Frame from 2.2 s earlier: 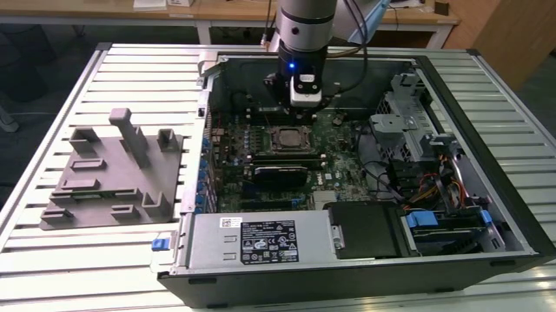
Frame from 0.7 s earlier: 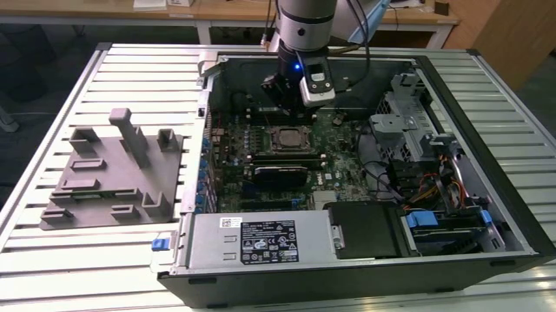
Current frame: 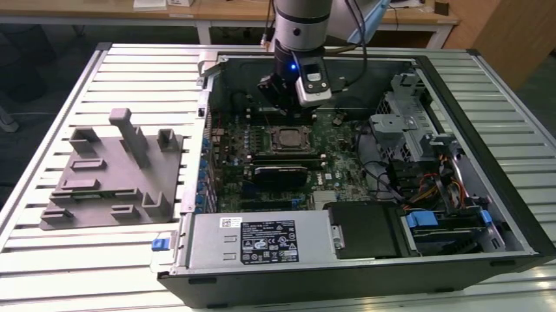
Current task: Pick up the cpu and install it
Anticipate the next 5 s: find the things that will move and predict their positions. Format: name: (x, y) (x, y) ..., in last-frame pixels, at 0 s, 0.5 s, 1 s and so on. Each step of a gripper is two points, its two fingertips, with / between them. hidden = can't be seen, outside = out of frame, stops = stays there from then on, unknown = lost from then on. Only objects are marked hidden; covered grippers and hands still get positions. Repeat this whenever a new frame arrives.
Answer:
gripper: (289, 127)/(289, 127) (288, 127)/(288, 127) (288, 127)/(288, 127) (288, 127)/(288, 127) (288, 128)/(288, 128) (284, 128)/(284, 128) (276, 128)/(276, 128) (270, 128)/(270, 128) (265, 128)/(264, 128) (262, 127)/(261, 127) (260, 124)/(260, 124)

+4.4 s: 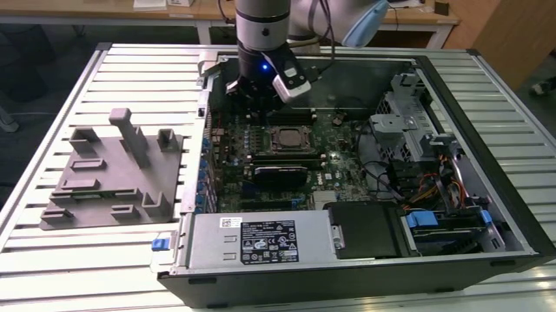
thin metal CPU socket lever: (267, 120) (267, 120) (267, 120) (267, 120) (267, 120) (267, 120) (267, 120) (267, 120) (271, 120) (276, 120) (280, 120)
gripper: (262, 127)/(262, 127) (260, 125)/(260, 125) (259, 123)/(259, 123) (259, 120)/(259, 120) (258, 118)/(257, 118) (256, 115)/(256, 115) (255, 114)/(255, 114) (256, 114)/(255, 114) (256, 113)/(256, 113) (261, 113)/(261, 113) (267, 113)/(267, 113)

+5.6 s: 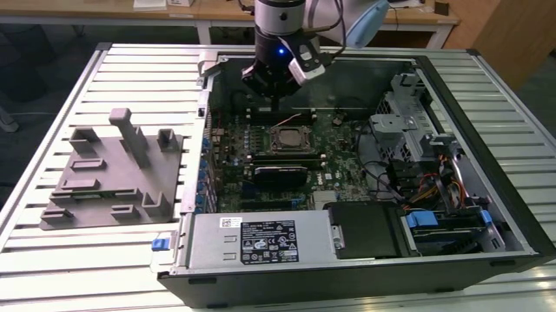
gripper: (274, 113)/(274, 113) (276, 112)/(276, 112) (276, 112)/(276, 112) (277, 113)/(276, 113) (280, 115)/(280, 115) (281, 116)/(281, 116) (282, 118)/(282, 118) (283, 119)/(283, 119) stops

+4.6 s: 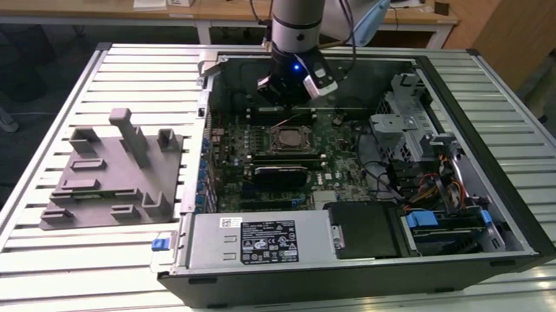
gripper: (286, 119)/(285, 119) (287, 120)/(286, 120) (288, 120)/(287, 120) (289, 121)/(289, 121) (290, 122)/(290, 122) (291, 123)/(291, 123) (291, 124)/(291, 124) stops

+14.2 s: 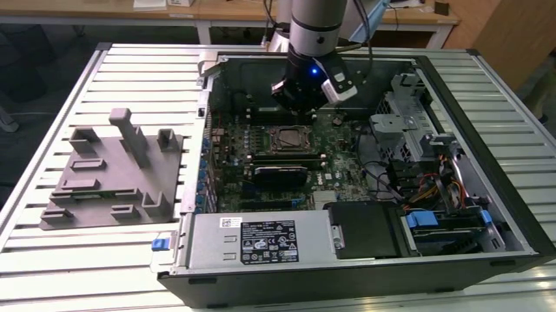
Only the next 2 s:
gripper: (298, 125)/(298, 125) (299, 129)/(299, 129) (299, 132)/(299, 132) (299, 133)/(298, 133) (299, 137)/(299, 137)

